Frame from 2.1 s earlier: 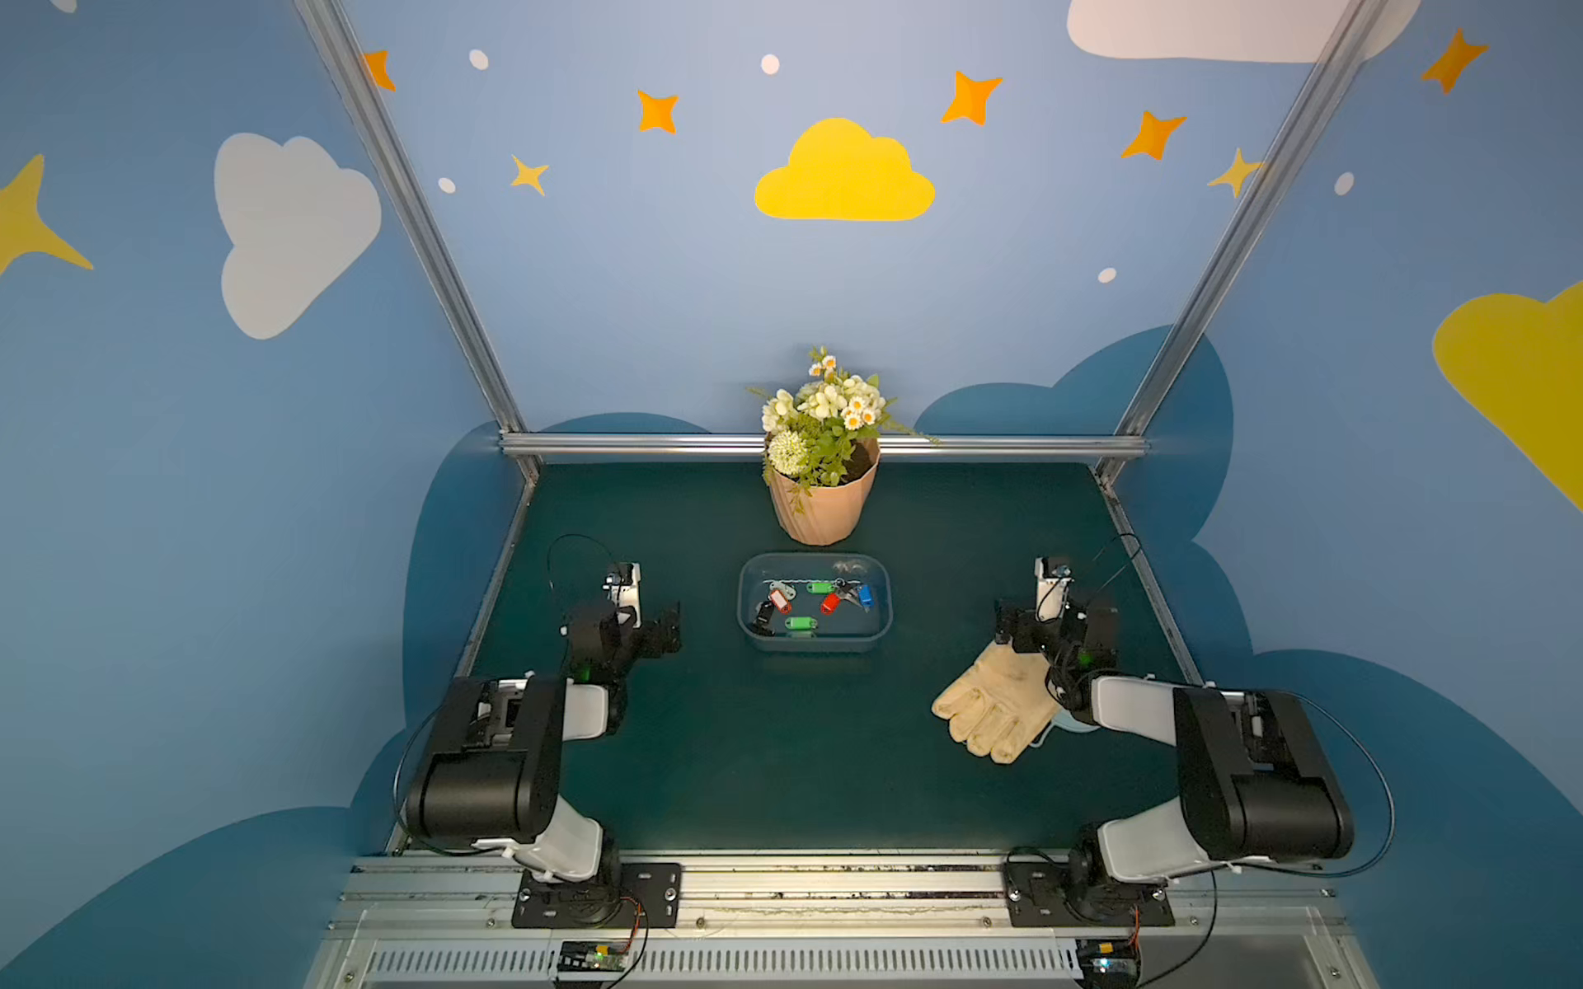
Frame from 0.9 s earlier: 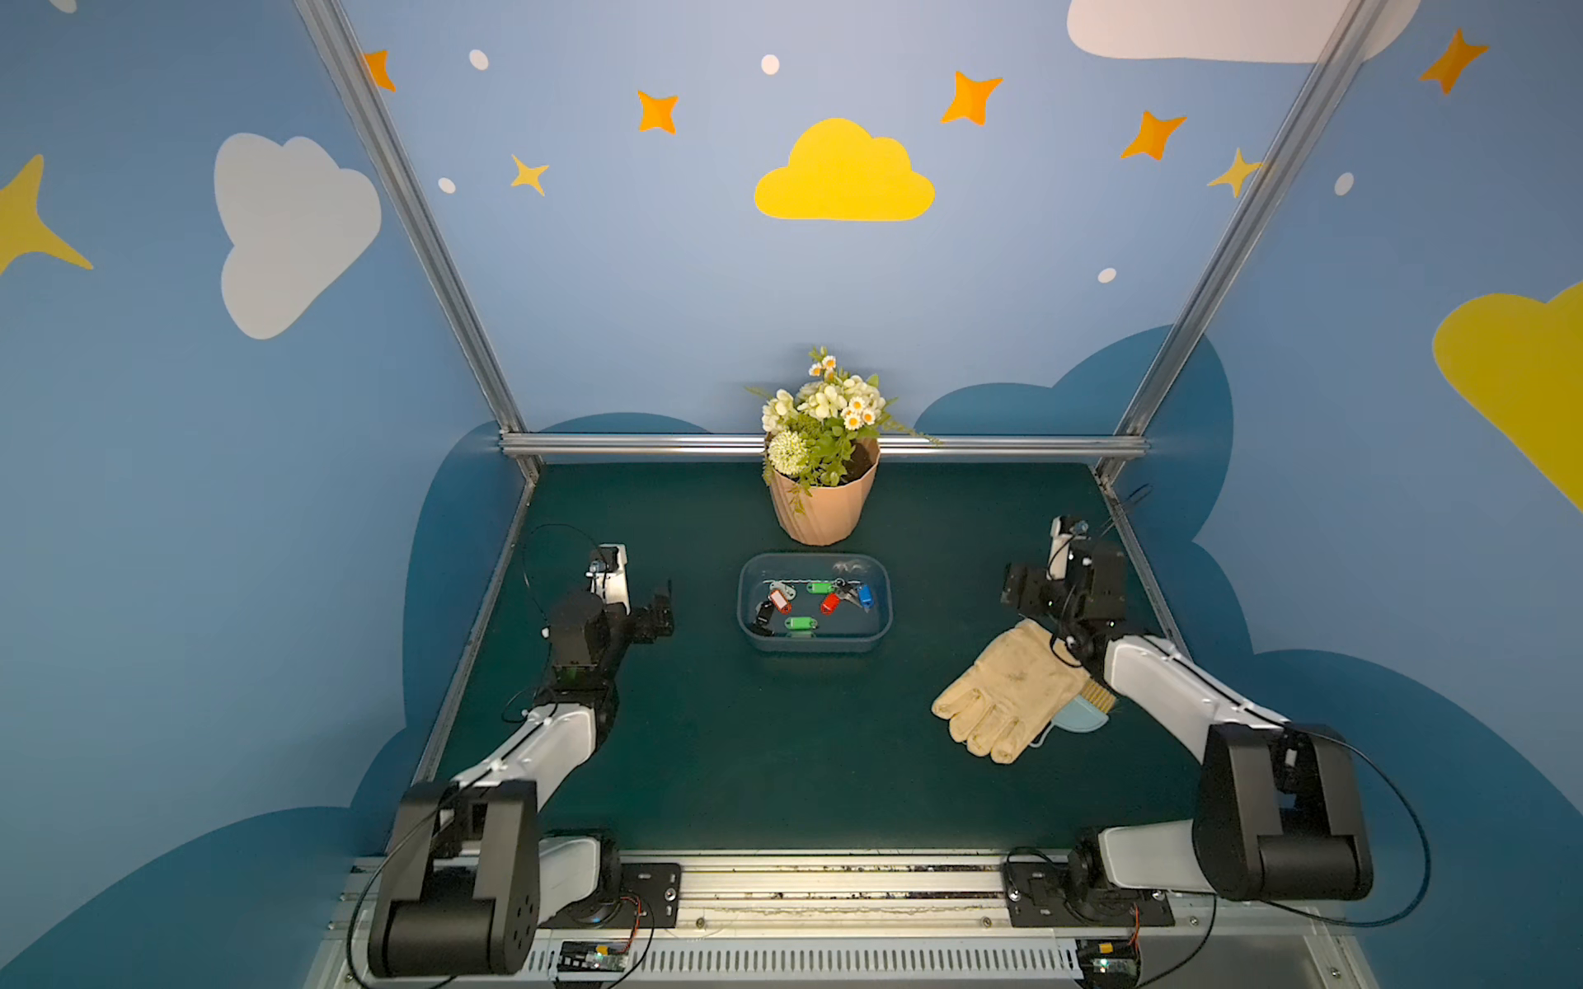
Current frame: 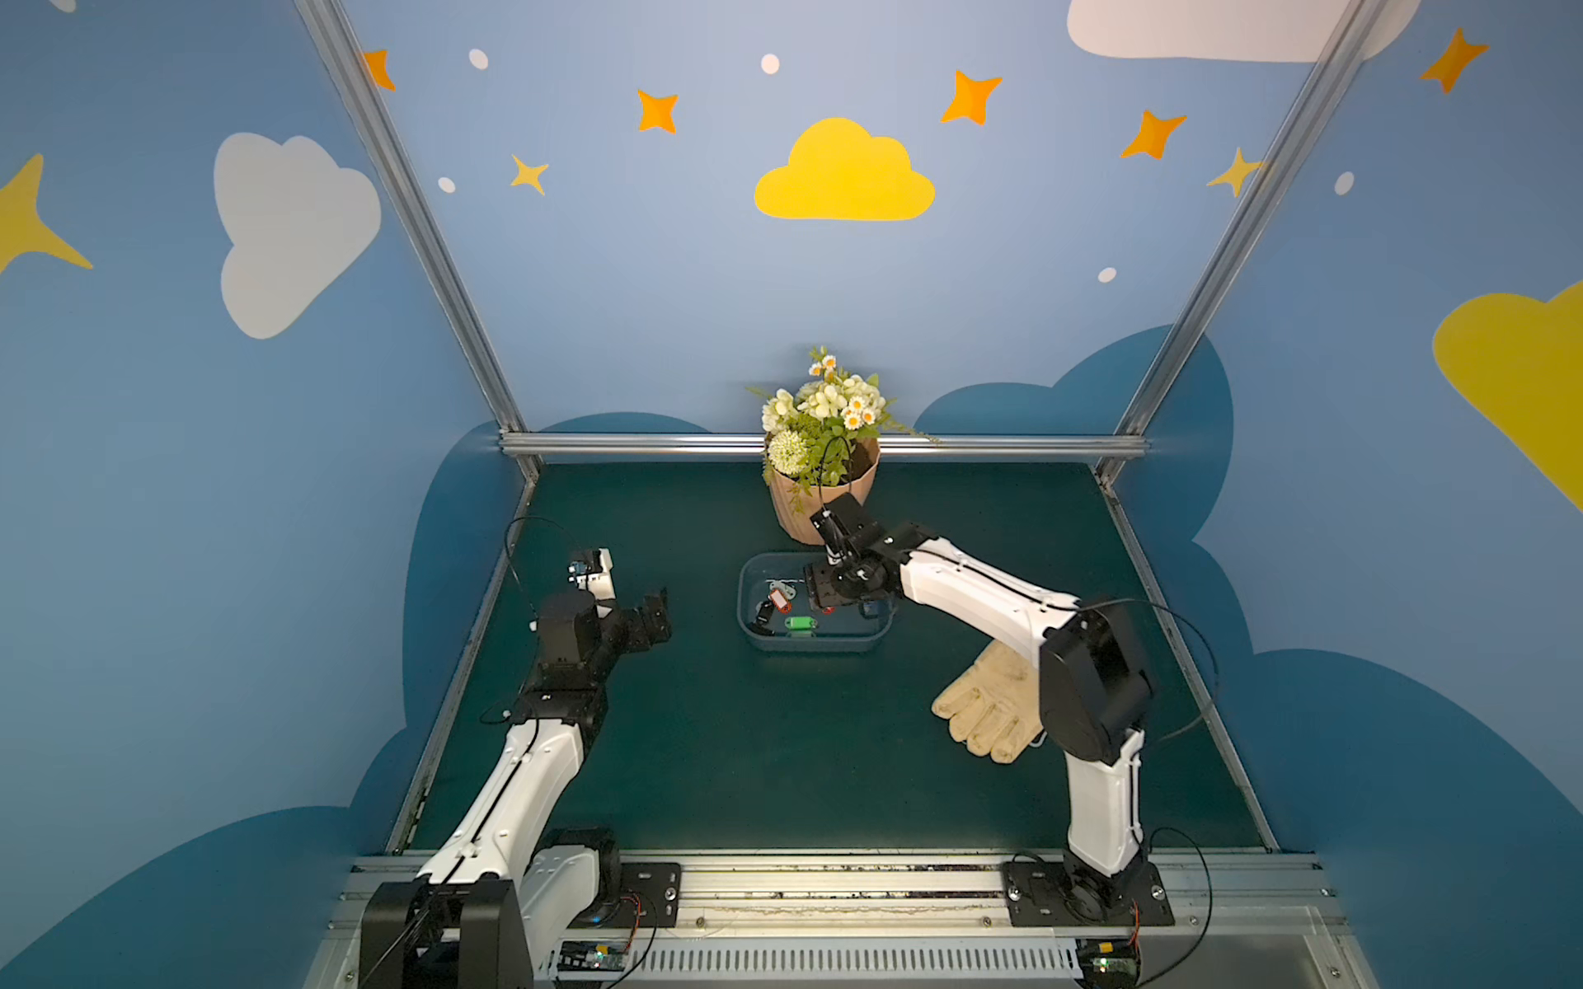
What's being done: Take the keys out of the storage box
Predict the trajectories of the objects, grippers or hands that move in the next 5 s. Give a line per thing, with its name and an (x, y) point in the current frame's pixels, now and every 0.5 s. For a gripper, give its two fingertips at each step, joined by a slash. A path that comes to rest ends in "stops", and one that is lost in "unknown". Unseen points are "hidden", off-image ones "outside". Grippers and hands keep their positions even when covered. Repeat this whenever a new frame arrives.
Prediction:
key with green tag: hidden hidden hidden hidden hidden hidden hidden (748, 683) (756, 686) (779, 707) (772, 702)
right gripper: (821, 608)/(811, 579) (814, 601)/(806, 582) (811, 597)/(805, 584) (814, 595)/(809, 585) (822, 592)/(817, 584) (830, 599)/(827, 589) (791, 660)/(786, 650) (759, 690)/(753, 679) (767, 695)/(758, 680) (787, 715)/(774, 692) (784, 712)/(764, 685)

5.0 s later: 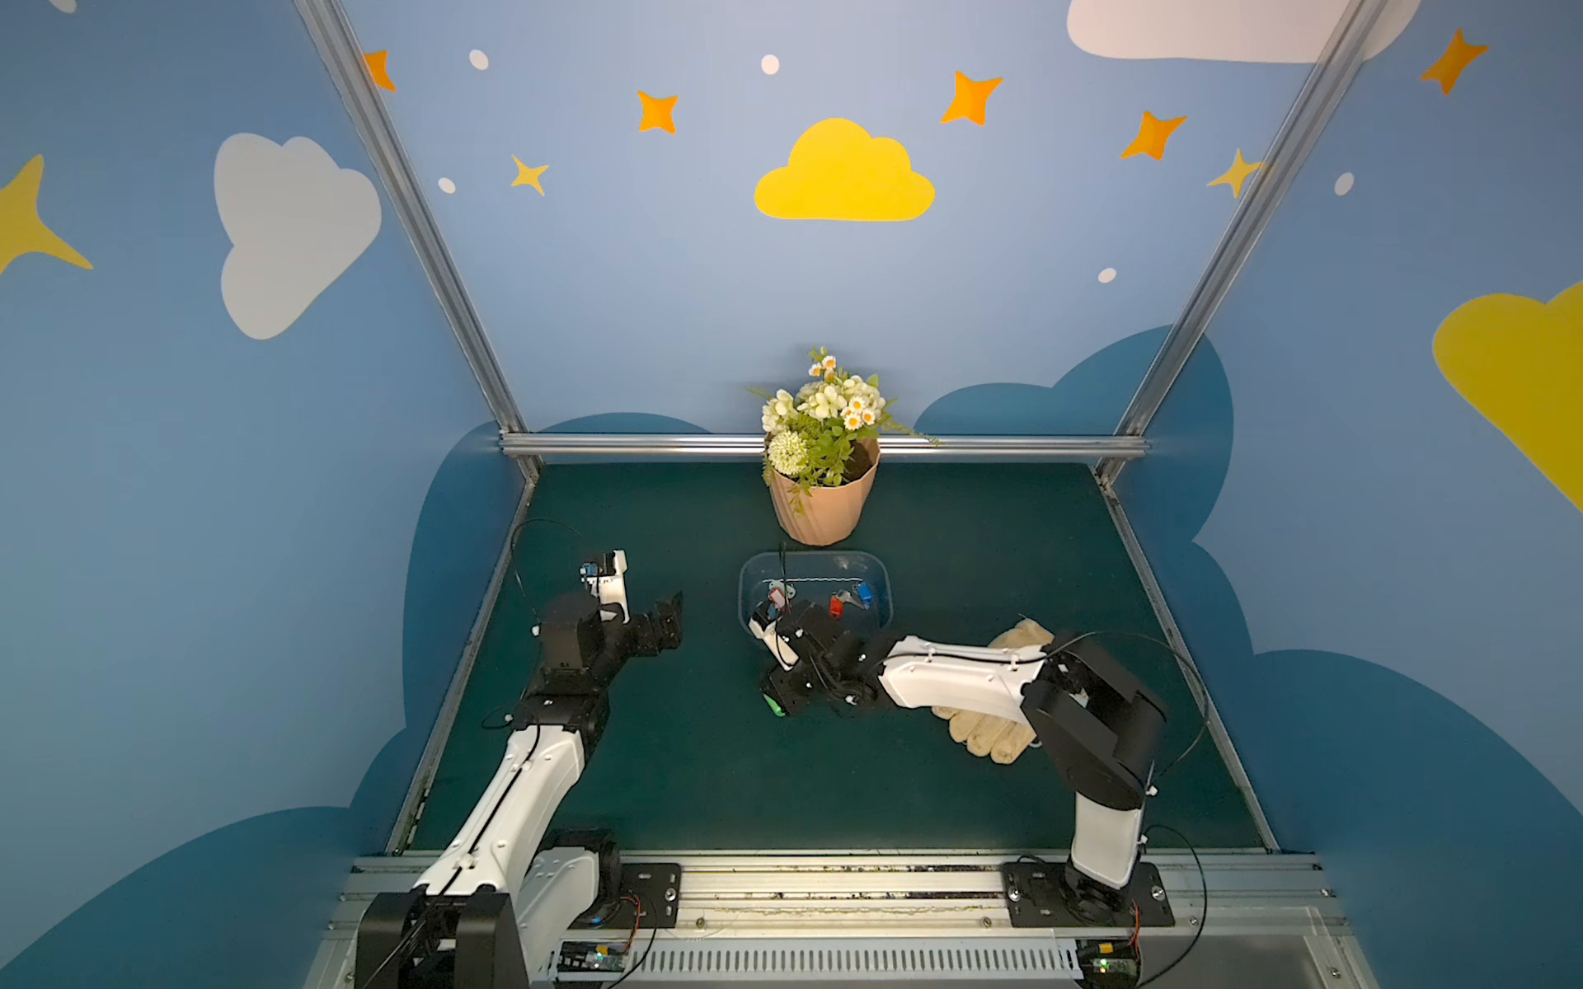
key with red tag: (839, 601) hidden (839, 601) (839, 601) (839, 602) (840, 602) (848, 598) hidden hidden (835, 715) (832, 709)
left gripper: (680, 638)/(680, 591) (696, 635)/(698, 589) (751, 625)/(759, 585) (824, 611)/(838, 584) (833, 606)/(850, 587) (833, 608)/(848, 592) (838, 602)/(845, 592) (837, 596)/(845, 588) (838, 659)/(846, 650) (832, 719)/(840, 713) (824, 711)/(838, 705)
right gripper: (784, 712)/(764, 685) (834, 630)/(823, 596) (890, 625)/(883, 588) (966, 630)/(965, 588) (985, 644)/(983, 602) (987, 645)/(984, 603) (986, 645)/(984, 603) (984, 645)/(982, 603) (978, 642)/(974, 600) (964, 641)/(958, 599) (961, 644)/(954, 603)

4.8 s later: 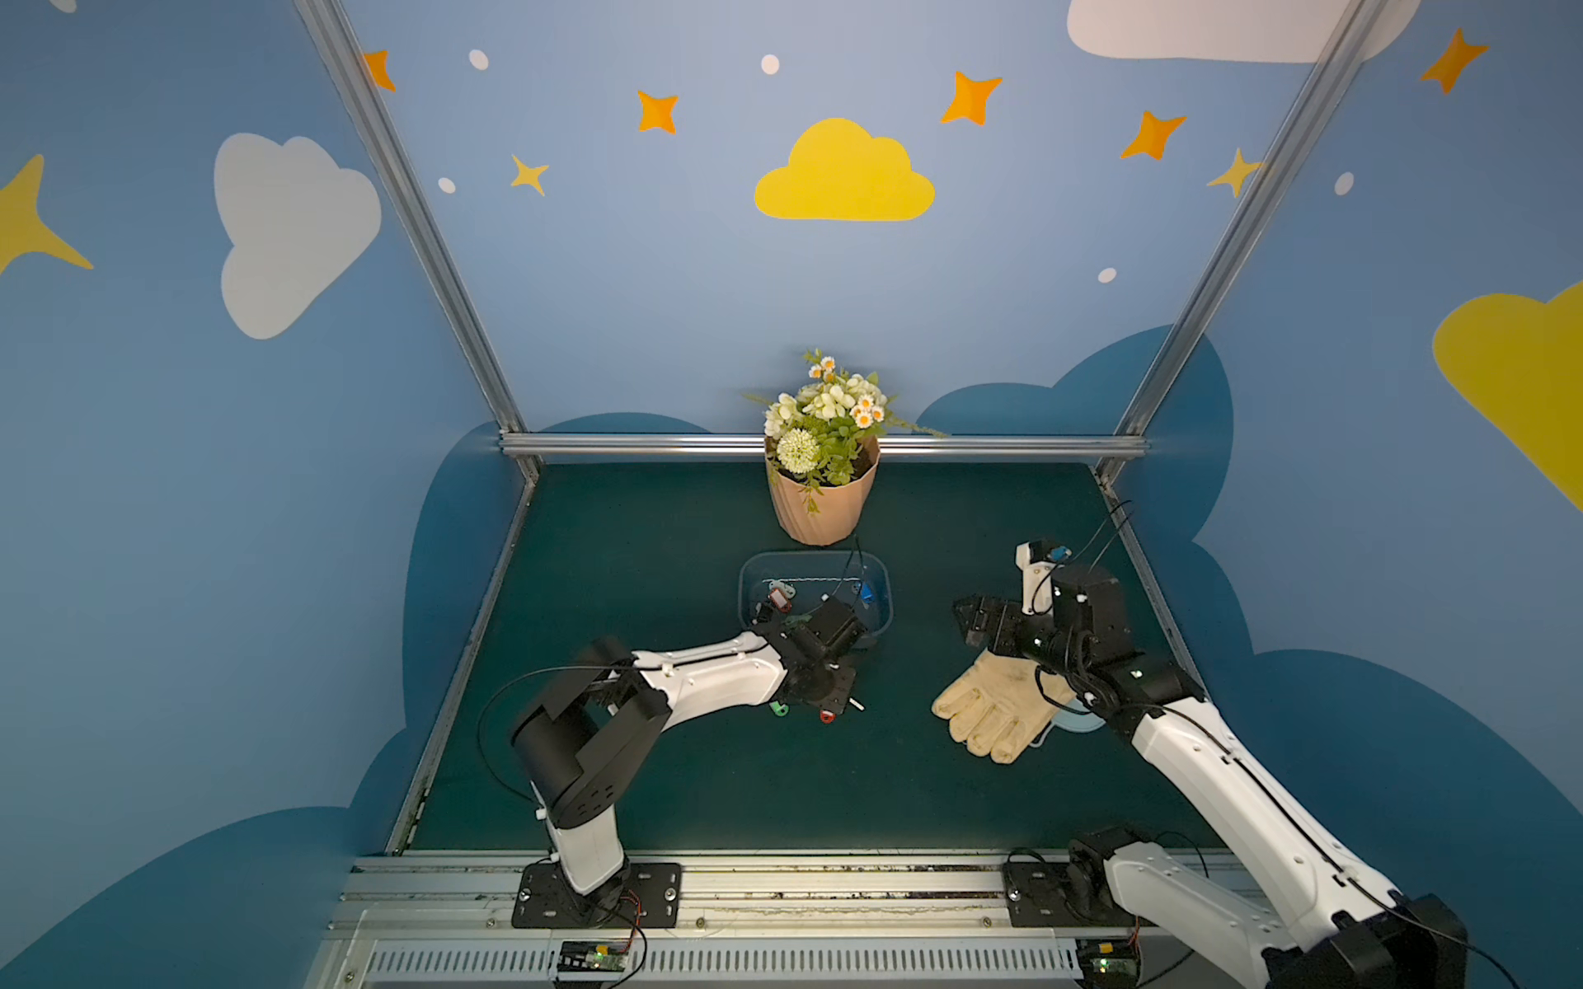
key with pale blue tag: (782, 588) (782, 588) (782, 588) hidden hidden hidden hidden hidden (829, 591) (851, 603) hidden
left gripper: (829, 715)/(839, 710) (812, 703)/(831, 694) (754, 675)/(761, 641) (733, 664)/(734, 622) stops
right gripper: (962, 643)/(955, 601) (953, 645)/(946, 605) (856, 632)/(847, 598) (799, 616)/(789, 587) (779, 606)/(770, 585) (779, 608)/(771, 591) (775, 606)/(770, 593) (781, 601)/(776, 590) (819, 610)/(814, 598) (879, 667)/(874, 655) (898, 715)/(890, 704)

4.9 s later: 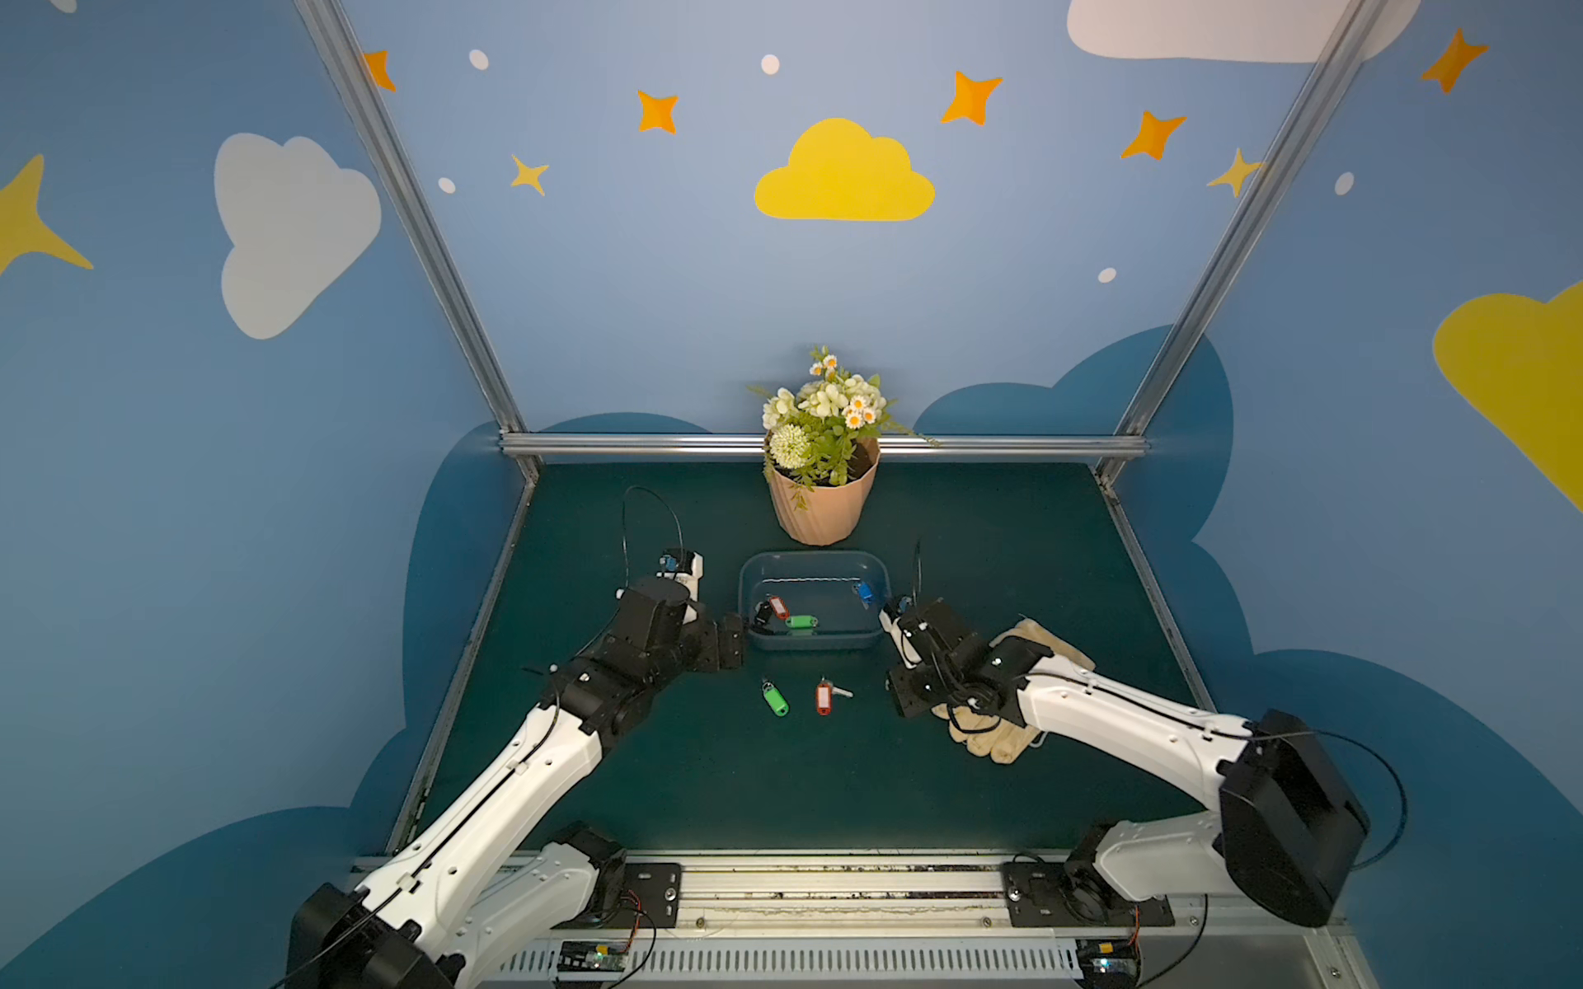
right gripper: (900, 715)/(893, 705) (891, 717)/(881, 701) (883, 678)/(874, 651) (859, 630)/(851, 601) (841, 604)/(834, 581) (839, 597)/(832, 580) (837, 594)/(831, 583) (840, 589)/(835, 579) (858, 616)/(853, 604) (891, 707)/(885, 696) (904, 762)/(897, 752)

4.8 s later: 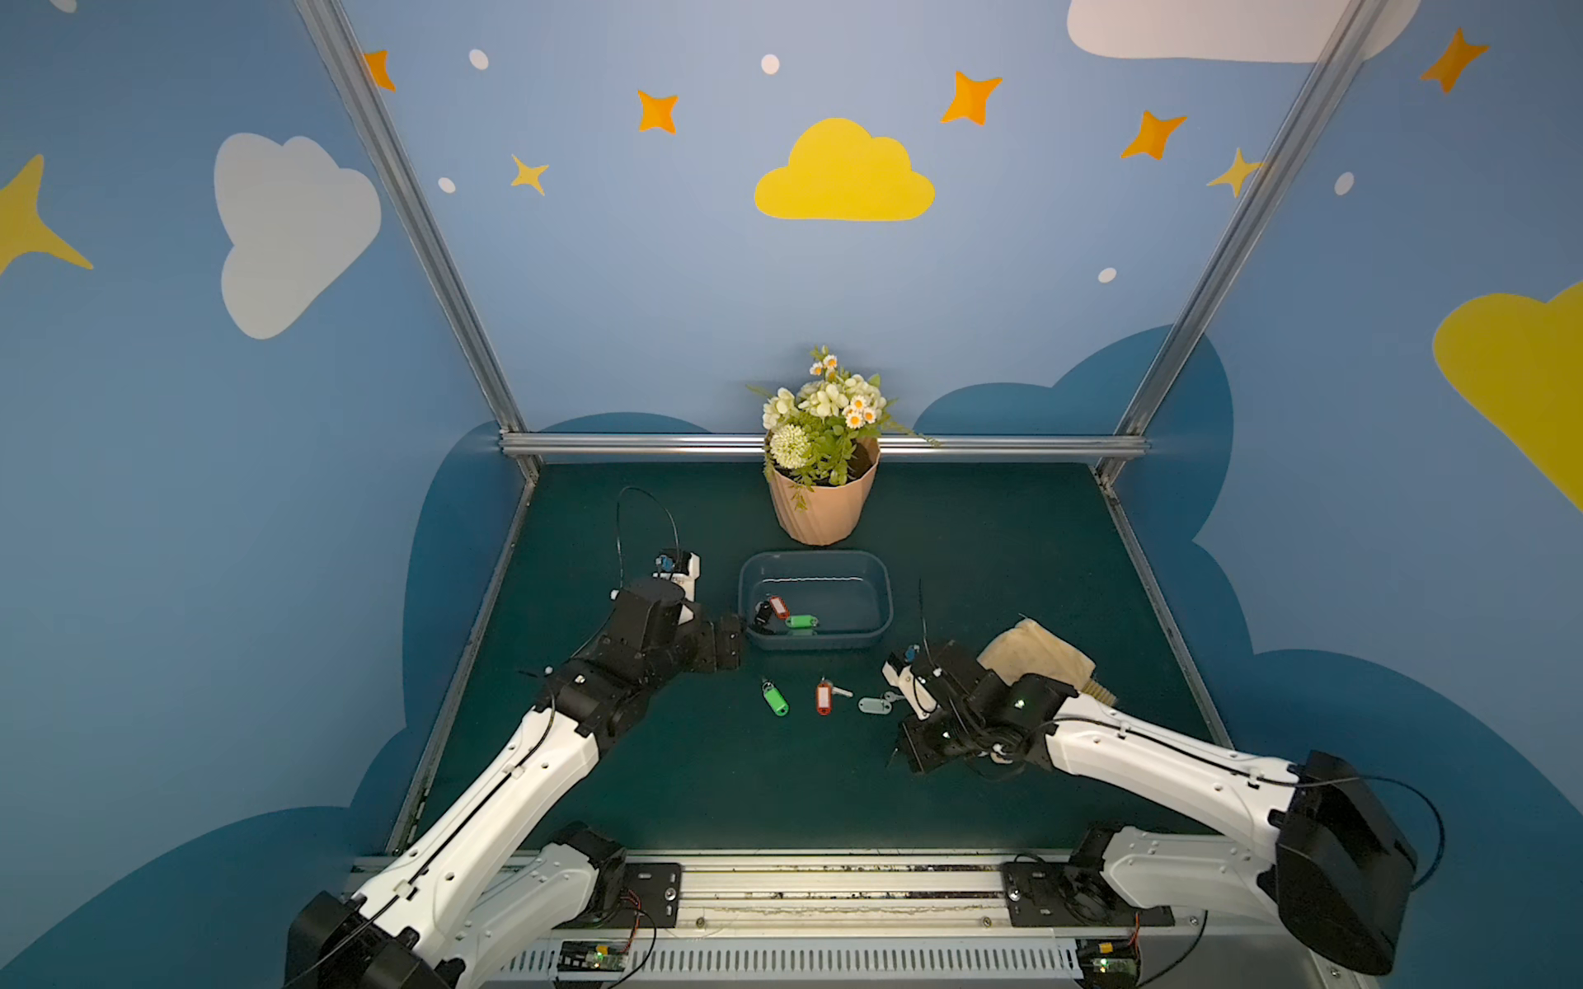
right gripper: (910, 766)/(903, 757) (895, 755)/(888, 745) (886, 742)/(876, 729) (886, 722)/(870, 701) (878, 687)/(866, 655) (804, 606)/(791, 574) (802, 608)/(791, 582) (799, 607)/(790, 588) (801, 602)/(793, 586) (806, 596)/(796, 574) (819, 633)/(801, 601)

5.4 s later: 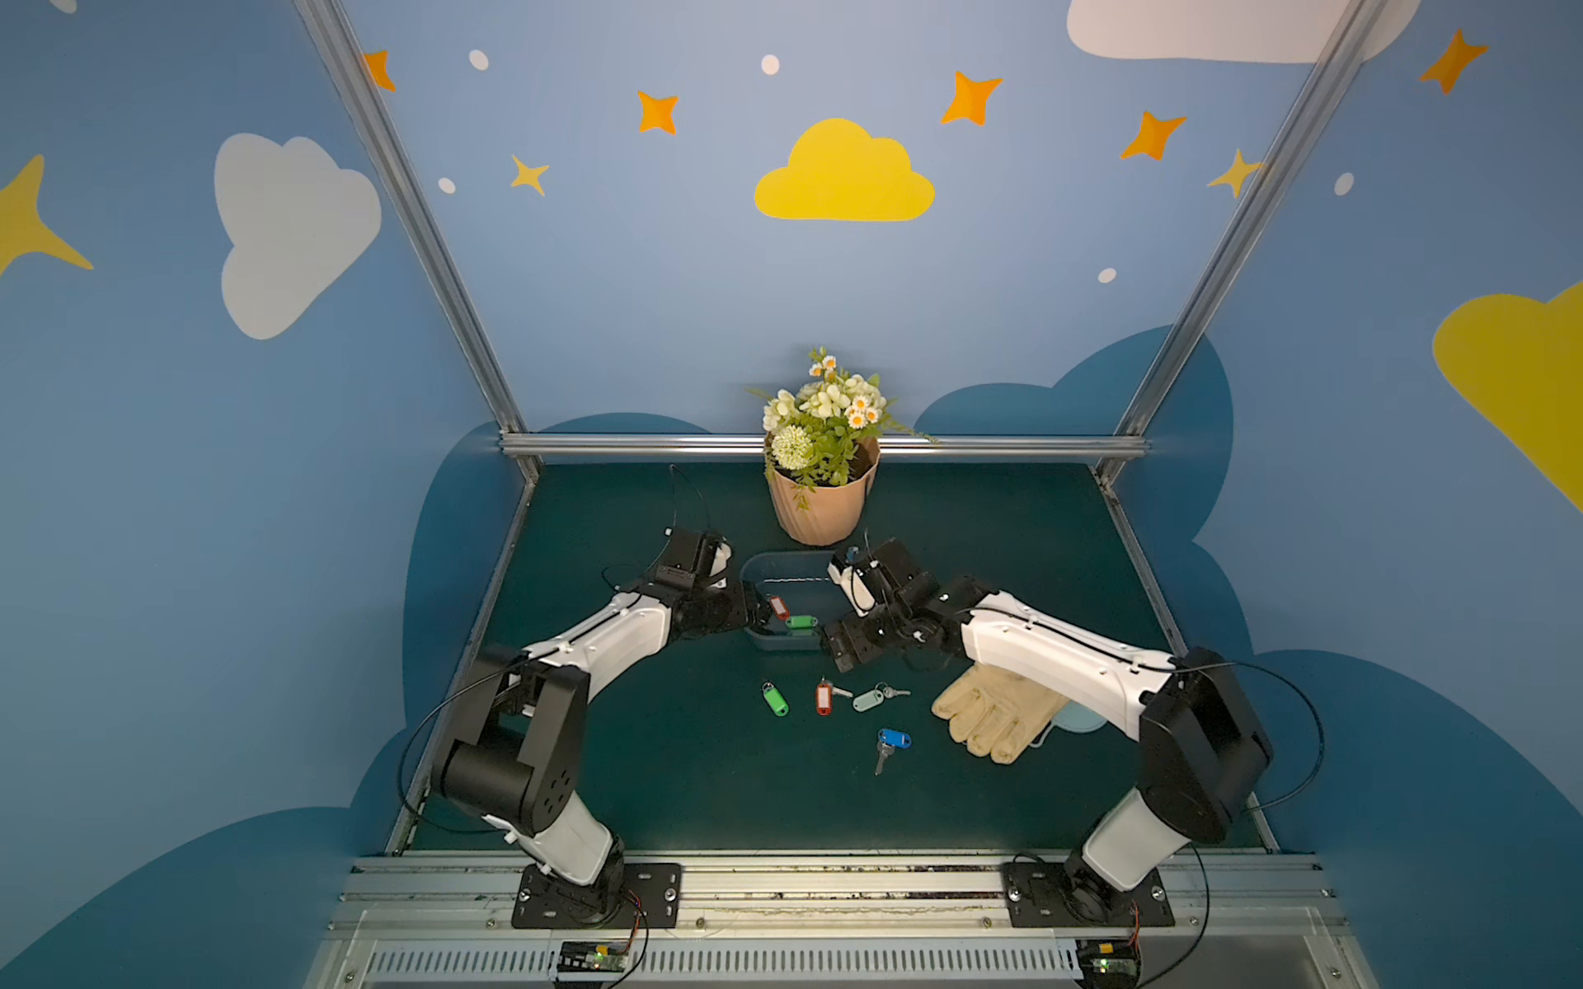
key with red and white tag: (777, 608) (794, 608) (784, 608) hidden (784, 618) (784, 616) hidden (821, 668) hidden (835, 770) (843, 774)
right gripper: (841, 668)/(824, 630) (848, 670)/(831, 633) (846, 658)/(834, 621) (794, 633)/(780, 604) (782, 622)/(769, 601) (782, 617)/(774, 605) (789, 614)/(782, 604) (819, 662)/(811, 652) (842, 751)/(834, 741) (833, 763)/(824, 751) (846, 769)/(824, 744)

